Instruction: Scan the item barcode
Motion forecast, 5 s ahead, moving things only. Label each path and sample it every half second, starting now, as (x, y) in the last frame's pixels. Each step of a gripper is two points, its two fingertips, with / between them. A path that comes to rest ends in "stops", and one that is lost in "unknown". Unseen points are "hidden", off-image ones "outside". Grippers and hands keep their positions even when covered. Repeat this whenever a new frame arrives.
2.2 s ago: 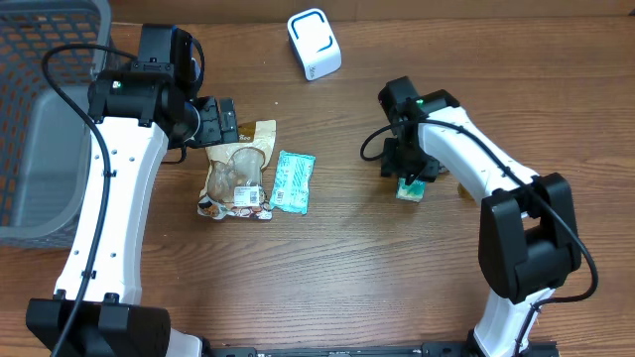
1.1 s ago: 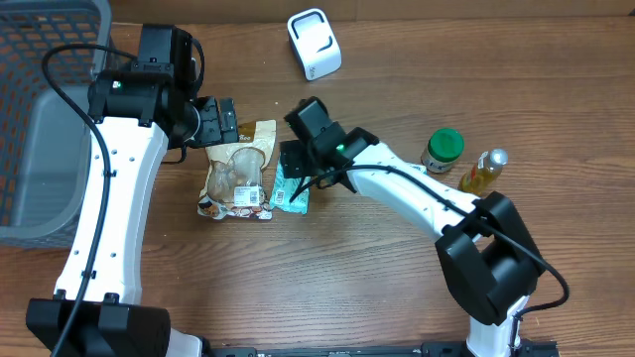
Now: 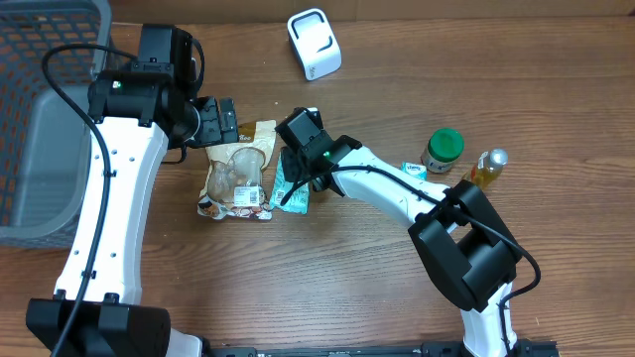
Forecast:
teal snack packet: (293, 182) (305, 193) (322, 219) (325, 225) (325, 225) (326, 222) (328, 214) stops
robot's right gripper: (290, 162)/(314, 158) (311, 177)/(338, 173) (332, 208)/(366, 209) (330, 203)/(360, 208) (326, 246)/(326, 246) (314, 244)/(317, 244) (305, 237)/(316, 237) (318, 202)/(336, 204) (325, 189)/(371, 193) (321, 181)/(367, 185) (312, 166)/(356, 171)

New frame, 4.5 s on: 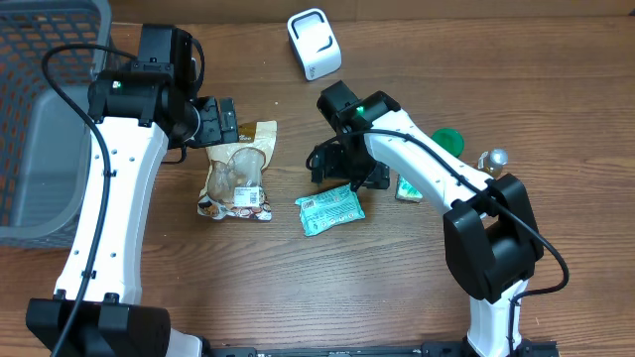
robot's right gripper: (321, 181)/(367, 185) (312, 166)/(356, 171) stops

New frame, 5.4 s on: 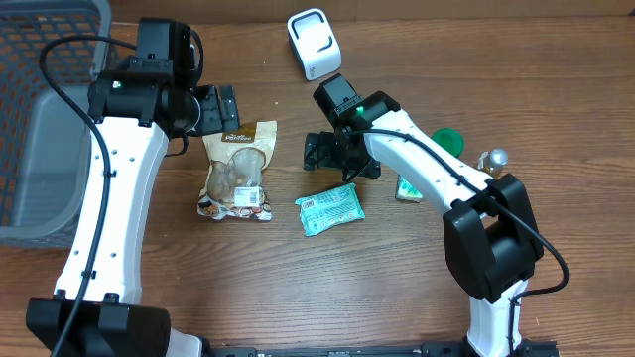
robot's right gripper: (311, 166)/(356, 170) (332, 178)/(353, 179) (340, 198)/(360, 199) (340, 200)/(359, 201) (341, 205)/(357, 206) (347, 207)/(347, 207) (351, 195)/(351, 196) (341, 198)/(362, 202) (342, 205)/(360, 208) (341, 204)/(359, 208) (348, 205)/(349, 205)

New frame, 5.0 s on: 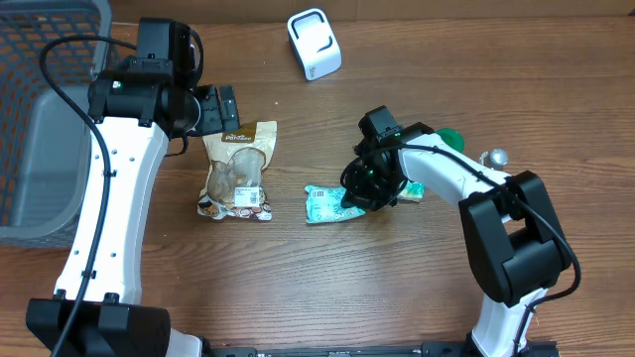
teal snack packet: (335, 204) (322, 203) (316, 203) (316, 201) (335, 211) (336, 210) (336, 211) (334, 206) (331, 200) (330, 134) (329, 68)
robot's right gripper: (348, 205)/(349, 205) (335, 202)/(335, 202) (331, 202)/(331, 202) (332, 199)/(332, 199) (352, 208)/(352, 208) (353, 207)/(353, 207) (353, 208)/(353, 208) (353, 208)/(353, 208) (348, 198)/(348, 198) (368, 101)/(368, 101) (347, 31)/(347, 31)

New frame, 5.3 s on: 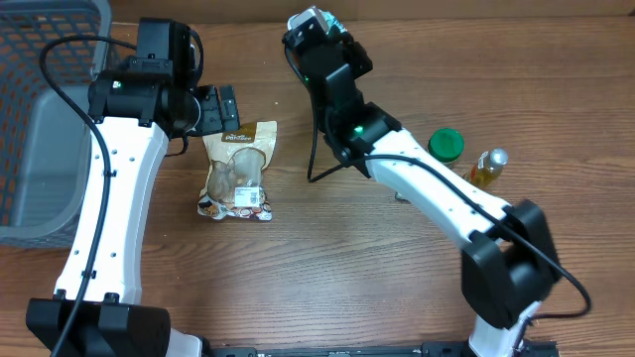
teal snack packet: (328, 29) (333, 26) (331, 31) (326, 37) (320, 41) (319, 45) (320, 48) hidden (349, 163) stops
robot's right gripper: (336, 34)/(336, 34) (337, 35)/(337, 35) (339, 23)/(339, 23) (332, 37)/(332, 37) (325, 43)/(325, 43) (321, 54)/(321, 54) (332, 48)/(332, 48) (354, 88)/(354, 88) (351, 149)/(361, 149) (341, 134)/(364, 137) (346, 157)/(366, 158)

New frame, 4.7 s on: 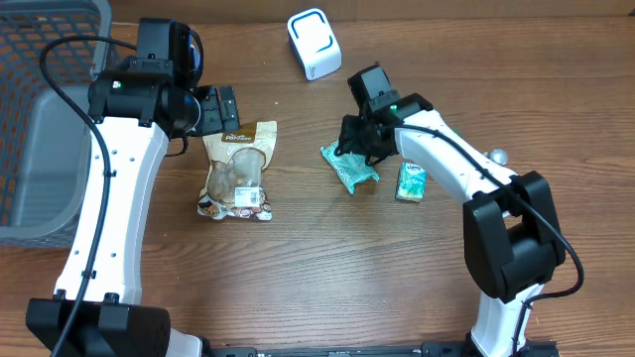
teal snack packet: (350, 165) (353, 163) (378, 164) (384, 165) stops
robot's right gripper: (344, 145)/(362, 147) (352, 158)/(371, 159) (386, 155)/(405, 157) (325, 150)/(353, 154) (288, 172)/(331, 172) (289, 171)/(331, 172) (289, 171)/(331, 172) (289, 171)/(331, 172) (285, 164)/(326, 165) (277, 169)/(312, 167) (277, 158)/(288, 157)

